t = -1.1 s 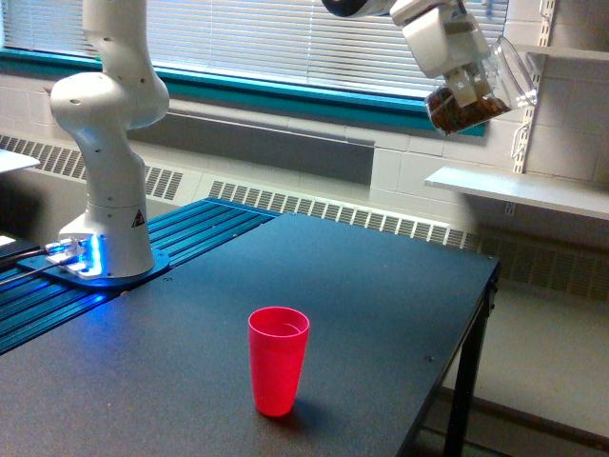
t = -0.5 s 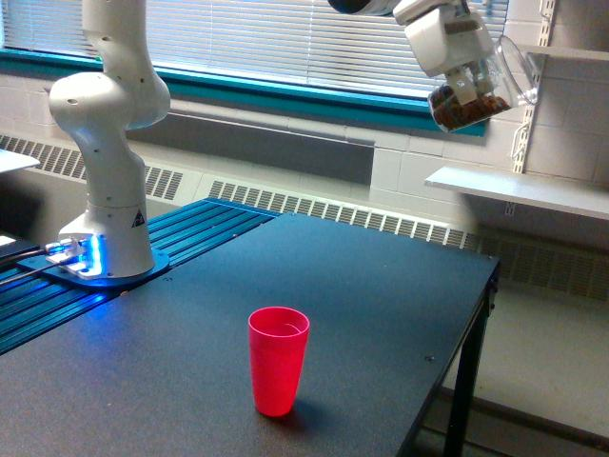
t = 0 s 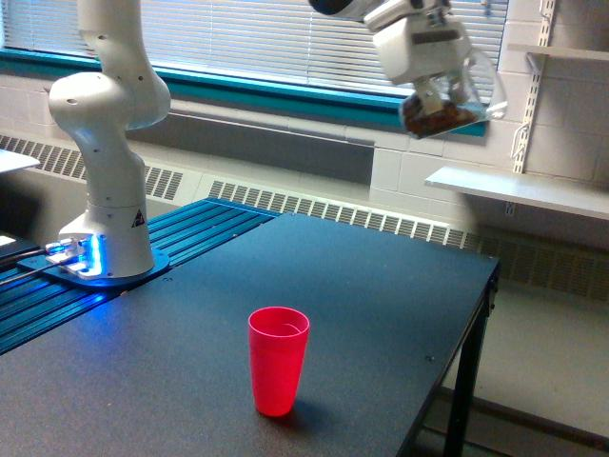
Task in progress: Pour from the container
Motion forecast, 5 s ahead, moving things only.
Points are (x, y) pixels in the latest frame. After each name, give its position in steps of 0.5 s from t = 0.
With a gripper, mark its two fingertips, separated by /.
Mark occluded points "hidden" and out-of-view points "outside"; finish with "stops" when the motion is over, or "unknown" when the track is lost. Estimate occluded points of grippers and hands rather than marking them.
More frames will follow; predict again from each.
clear plastic cup: (454, 96) (403, 125) (356, 152) (320, 173) (303, 198) (287, 223) (279, 245) (279, 256) (277, 263) (272, 265) (270, 263)
brown almonds: (434, 118) (384, 142) (357, 162) (317, 182) (299, 205) (281, 229) (272, 251) (273, 262) (271, 272) (266, 276) (264, 280)
gripper: (449, 105)/(452, 104) (397, 131)/(400, 130) (348, 158)/(353, 157) (311, 178)/(316, 177) (286, 195)/(291, 195) (274, 217)/(280, 216) (267, 238)/(273, 237) (268, 248)/(273, 247) (266, 254)/(271, 253) (262, 256)/(267, 256) (259, 253)/(264, 253)

